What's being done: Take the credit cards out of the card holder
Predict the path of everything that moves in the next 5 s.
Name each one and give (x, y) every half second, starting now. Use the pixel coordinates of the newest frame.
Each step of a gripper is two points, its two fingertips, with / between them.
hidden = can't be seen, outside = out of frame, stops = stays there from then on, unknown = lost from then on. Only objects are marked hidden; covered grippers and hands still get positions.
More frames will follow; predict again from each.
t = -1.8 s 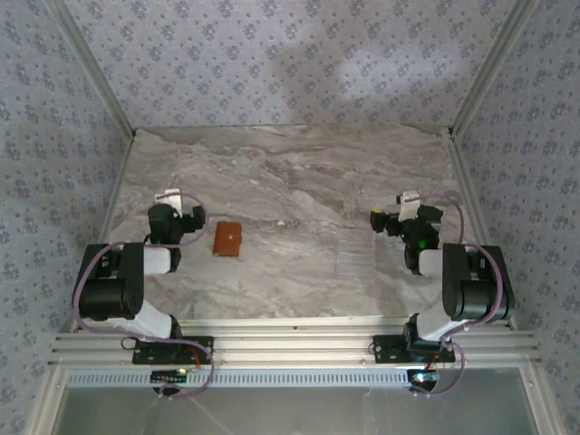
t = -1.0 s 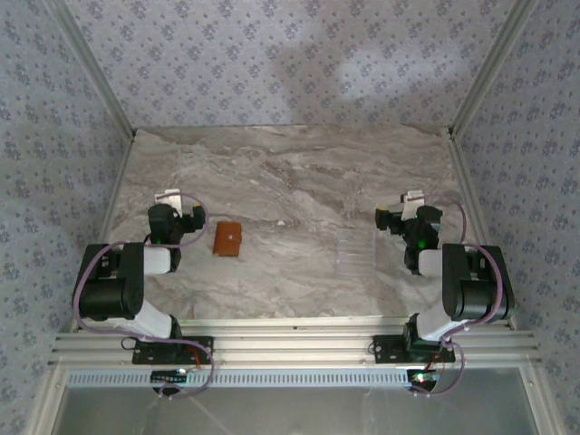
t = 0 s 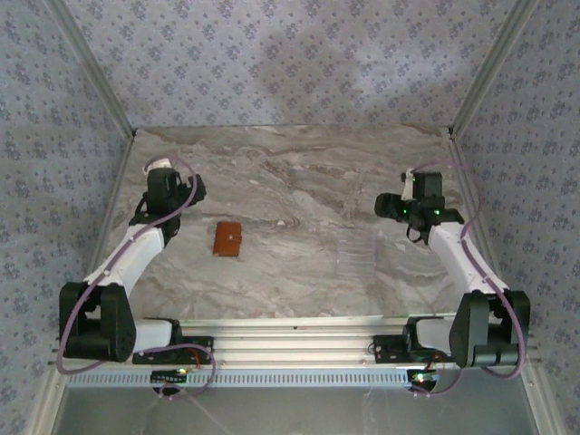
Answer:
brown leather card holder: (227, 239) (227, 239) (227, 239) (227, 239) (228, 239) (229, 240) (229, 241) (233, 243) (241, 247) (251, 256) (258, 264)
clear acrylic card stand: (355, 252) (355, 252) (355, 252) (334, 230) (315, 211) (305, 208) (297, 206) stops
robot's left gripper: (163, 192)/(194, 181) (189, 213)/(216, 200) (188, 216)/(216, 203) (188, 222)/(216, 209) (204, 230)/(230, 220) (219, 234)/(247, 230) (215, 239)/(246, 238) (219, 243)/(244, 243) (233, 250)/(256, 251) (244, 268)/(272, 269) (232, 265)/(259, 260)
robot's right gripper: (380, 203)/(402, 207) (369, 234)/(380, 236) (370, 238)/(375, 239) (365, 233)/(366, 233) (327, 192)/(328, 192) (314, 189)/(314, 189) (313, 191)/(313, 191) (310, 192)/(320, 192) (321, 192)/(335, 191) (328, 213)/(343, 212) (308, 231)/(321, 224)

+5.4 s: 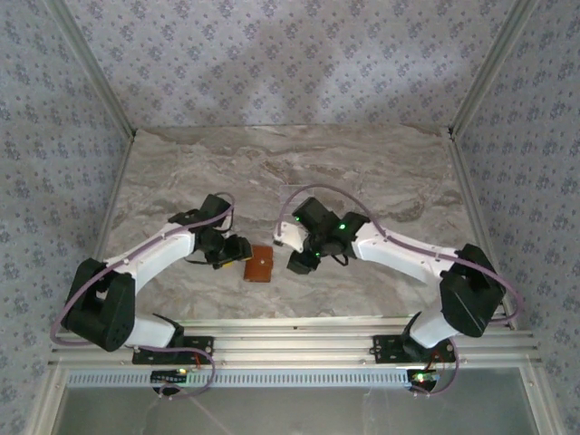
robot's left gripper: (233, 262)/(248, 257) (224, 257)/(236, 249) (225, 254)/(236, 246) (227, 257)/(238, 250) (234, 258)/(244, 250) (248, 262)/(257, 255) (252, 263)/(259, 258) (244, 257)/(252, 251) (229, 252)/(239, 246) (215, 250)/(227, 243) (237, 257)/(248, 252)
robot's right gripper: (291, 264)/(296, 252) (264, 263)/(265, 252) (259, 265)/(259, 254) (262, 267)/(262, 255) (264, 270)/(264, 258) (269, 265)/(269, 262) (272, 261)/(273, 254) (280, 248)/(291, 242) (265, 258)/(286, 258) (275, 260)/(284, 261) (282, 255)/(282, 255)

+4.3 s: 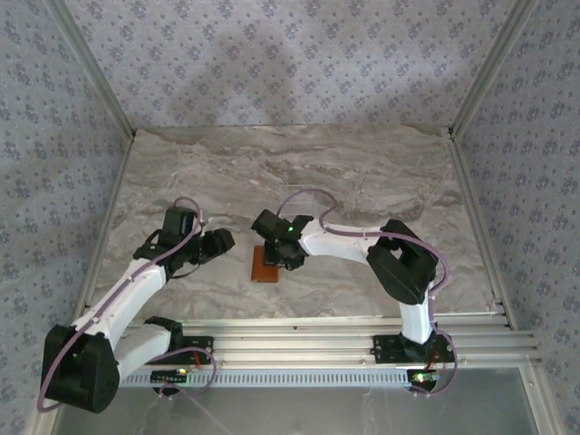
brown leather card holder: (266, 265) (264, 263) (263, 262) (262, 261) (263, 261) (269, 261) (268, 263) (278, 267) (284, 267) stops
robot's left gripper: (220, 248)/(232, 241) (226, 259)/(237, 253) (244, 257)/(257, 249) (245, 260)/(262, 251) (242, 258)/(252, 254) (241, 257)/(251, 252) (254, 257)/(265, 254) (253, 264)/(262, 262) (252, 268)/(260, 266) (257, 264)/(266, 262) (263, 267)/(271, 265)
robot's right gripper: (271, 261)/(286, 261) (283, 260)/(284, 260) (278, 252)/(278, 252) (273, 251)/(274, 251) (276, 249)/(277, 249) (276, 246)/(276, 246) (284, 251)/(285, 251) (318, 264)/(318, 264) (322, 265)/(332, 265) (318, 256)/(333, 255) (289, 243)/(300, 244)

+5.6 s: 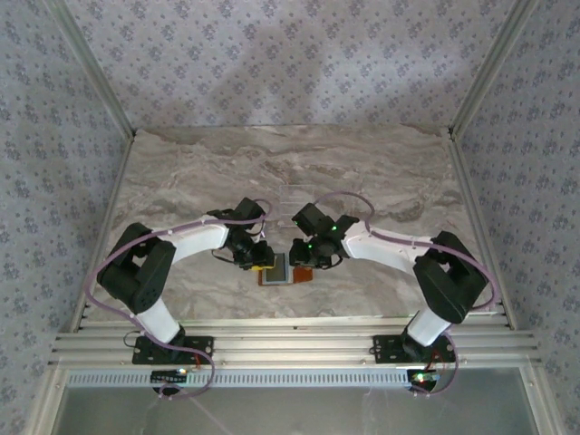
robot's left gripper: (263, 268)/(271, 266) (263, 268)/(271, 266) (259, 263)/(267, 261) (253, 266)/(257, 265) (252, 270)/(256, 269) (253, 271)/(256, 270) (251, 266)/(256, 266) (260, 266)/(265, 265) (260, 268)/(265, 267) stops
robot's right gripper: (294, 262)/(302, 263) (303, 269)/(307, 269) (297, 262)/(302, 262) (291, 265)/(295, 266) (287, 268)/(289, 268) (285, 269)/(287, 269) (283, 270)/(290, 270) (285, 260)/(293, 261) (281, 264)/(286, 265) stops

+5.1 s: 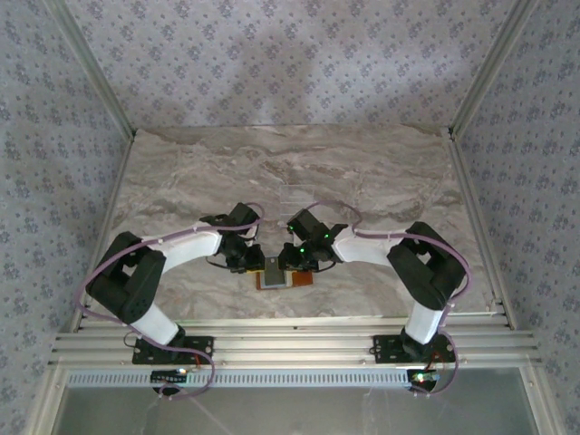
robot's right gripper: (281, 267)/(286, 268) (281, 267)/(284, 268) (280, 266)/(283, 267) (282, 266)/(283, 266) (286, 265)/(286, 265) (286, 267)/(286, 267) (286, 267)/(286, 268) (286, 267)/(287, 267) (289, 266)/(289, 266) stops

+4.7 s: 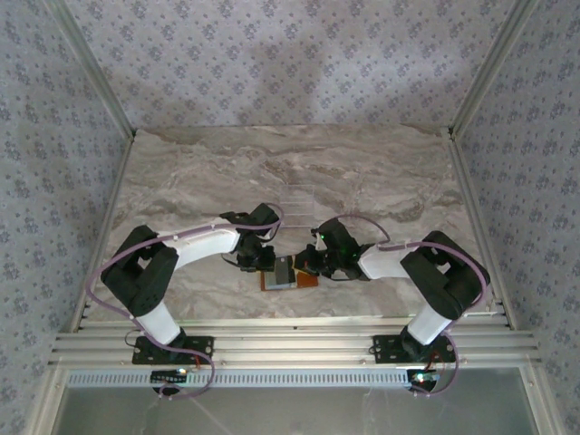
black credit card: (285, 270) (284, 269) (282, 270) (283, 270) (287, 269) (288, 268) (294, 257) (305, 238) (316, 218) (308, 201) (298, 211)
robot's left gripper: (262, 271)/(268, 270) (262, 271)/(268, 270) (262, 270)/(267, 270) (262, 270)/(267, 270) (261, 270)/(267, 270) (262, 270)/(267, 270) (262, 270)/(267, 270) (255, 269)/(265, 269) (243, 260)/(256, 260) (230, 267)/(244, 265) (231, 268)/(245, 265)
robot's right gripper: (294, 265)/(295, 266) (290, 262)/(293, 264) (288, 264)/(292, 267) (288, 265)/(289, 266) (295, 262)/(296, 263) (293, 264)/(295, 265) (296, 264)/(297, 264) (309, 245)/(310, 245) (318, 216)/(318, 215) (304, 200)/(304, 199) (297, 210)/(297, 209)

